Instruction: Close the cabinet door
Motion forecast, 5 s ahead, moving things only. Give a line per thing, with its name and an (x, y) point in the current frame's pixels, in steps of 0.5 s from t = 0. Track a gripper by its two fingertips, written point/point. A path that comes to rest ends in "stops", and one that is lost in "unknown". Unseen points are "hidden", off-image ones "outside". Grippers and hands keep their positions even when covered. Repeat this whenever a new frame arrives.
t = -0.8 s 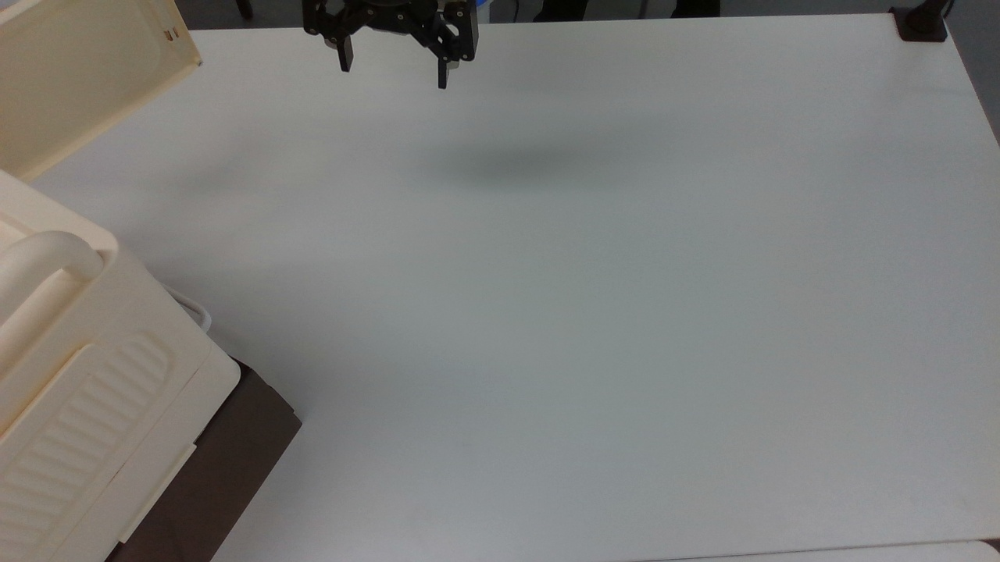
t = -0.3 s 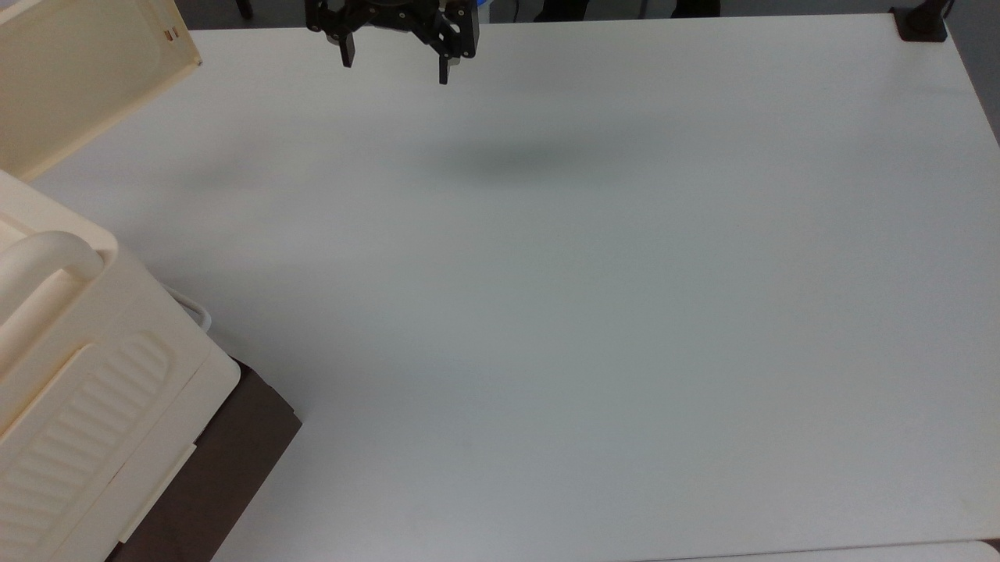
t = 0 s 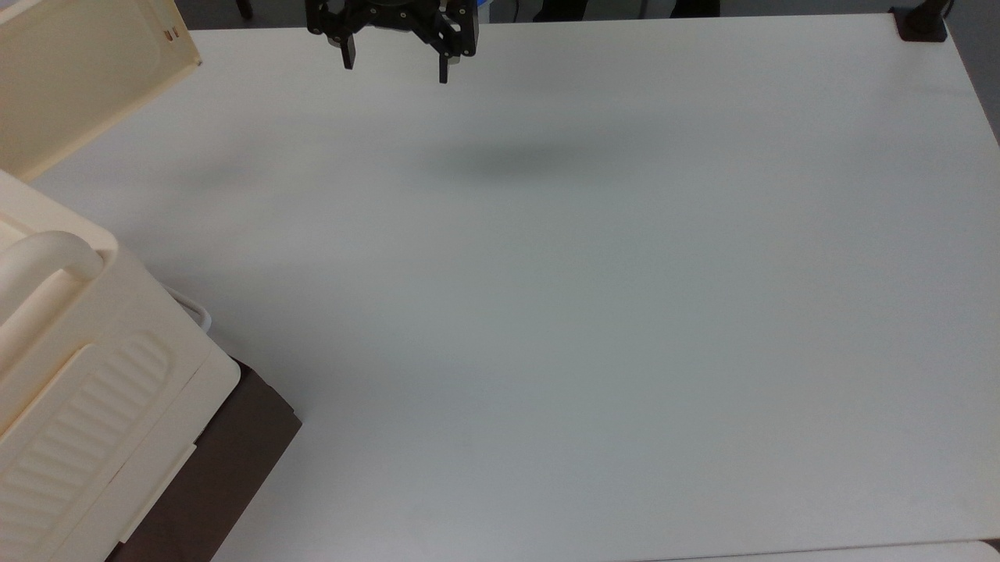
cream cabinet door: (78, 66) (78, 66) (78, 66) (78, 66) (78, 66) (78, 66) (85, 76) (95, 171) (86, 224) (78, 234) (73, 239)
gripper: (353, 64)/(440, 78) (381, 78)/(410, 81) (365, 58)/(366, 58) outside outside outside outside outside outside outside outside

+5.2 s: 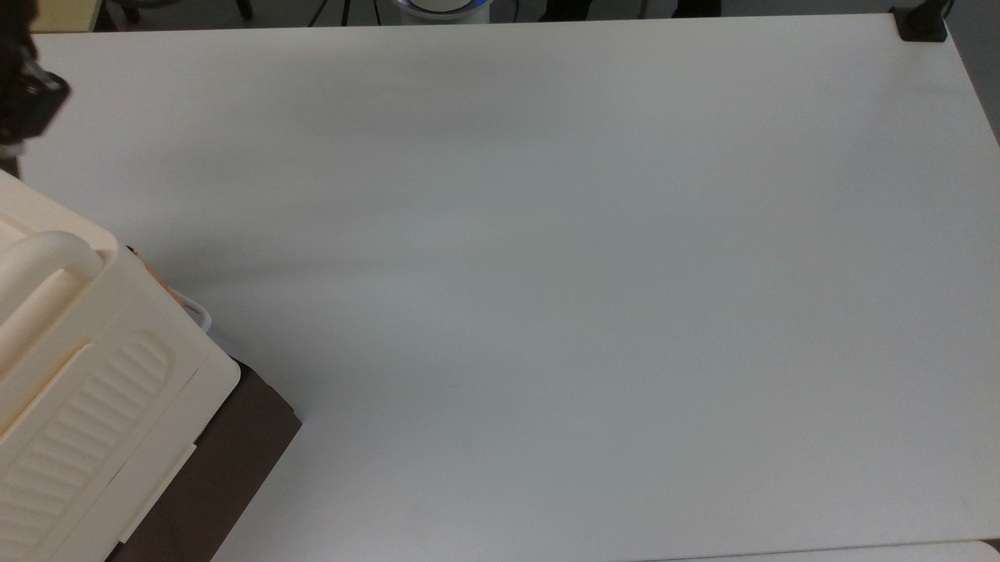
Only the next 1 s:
gripper: (5, 187)/(6, 187) (214, 144)/(215, 144) (345, 87)/(346, 87)

